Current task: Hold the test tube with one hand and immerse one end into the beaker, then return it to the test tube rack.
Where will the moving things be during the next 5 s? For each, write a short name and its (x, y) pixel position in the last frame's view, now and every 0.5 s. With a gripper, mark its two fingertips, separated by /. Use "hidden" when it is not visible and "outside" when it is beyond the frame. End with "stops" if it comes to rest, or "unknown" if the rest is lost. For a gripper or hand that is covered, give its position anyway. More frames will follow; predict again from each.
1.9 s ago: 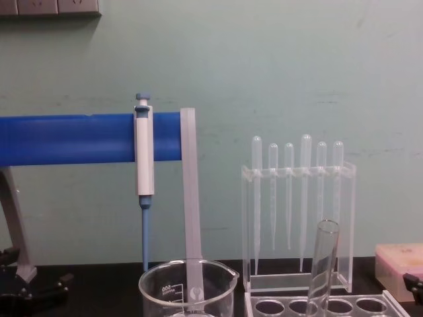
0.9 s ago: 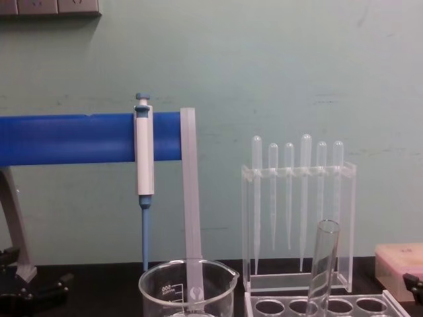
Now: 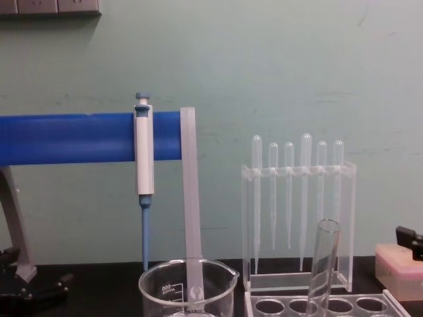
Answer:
glass test tube: (319, 291) (319, 291) (319, 291) (319, 291) (319, 291) (319, 291) (319, 291) (321, 289) (317, 244) (311, 205) (292, 175)
robot's right gripper: (403, 235)/outside (412, 298)/outside (358, 295)/(367, 240) (311, 282)/(323, 230) (301, 290)/(314, 239) (301, 286)/(313, 240) (304, 273)/(310, 249) (308, 267)/(311, 255) (308, 216)/(311, 206) (301, 160)/(304, 155) (287, 131)/(290, 126)

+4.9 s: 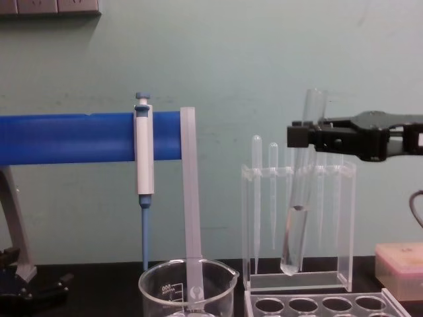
glass test tube: (303, 183) (251, 142) (229, 180) (208, 218) (196, 248) (198, 264) (199, 271) stops
robot's right gripper: (293, 138)/(296, 133) (239, 97)/(243, 93) (183, 118)/(187, 114) (178, 177)/(183, 170) (181, 212)/(186, 205) (181, 229)/(186, 221) (183, 238)/(188, 230) stops

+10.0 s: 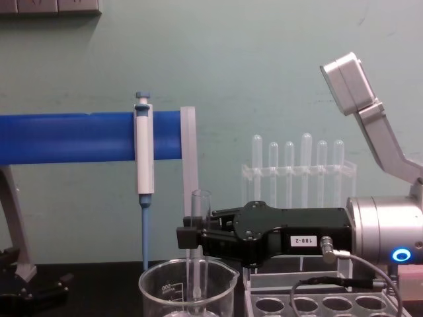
glass test tube: (198, 269) (198, 268) (197, 266) (197, 255) (201, 210) (237, 181) (281, 168) (318, 201) (324, 227) (322, 250) (319, 271)
robot's right gripper: (183, 236)/(188, 228) (183, 236)/(188, 228) (183, 236)/(188, 228) (180, 224)/(185, 216) (186, 169)/(190, 164) (215, 123)/(219, 118) (274, 114)/(277, 109) (308, 153)/(310, 147) (313, 181)/(316, 174) (311, 206)/(314, 199) (304, 240)/(307, 231)

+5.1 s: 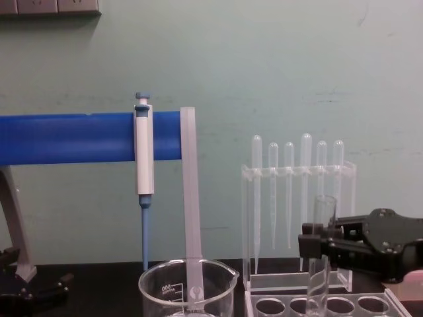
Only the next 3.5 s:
glass test tube: (319, 275) (323, 282) (325, 289) stops
robot's right gripper: (304, 244)/(307, 235) (308, 256)/(310, 247) (303, 261)/(309, 240) (301, 267)/(312, 229) (312, 191)/(329, 151) (392, 216)/outside (376, 247)/outside (369, 259)/(417, 245)

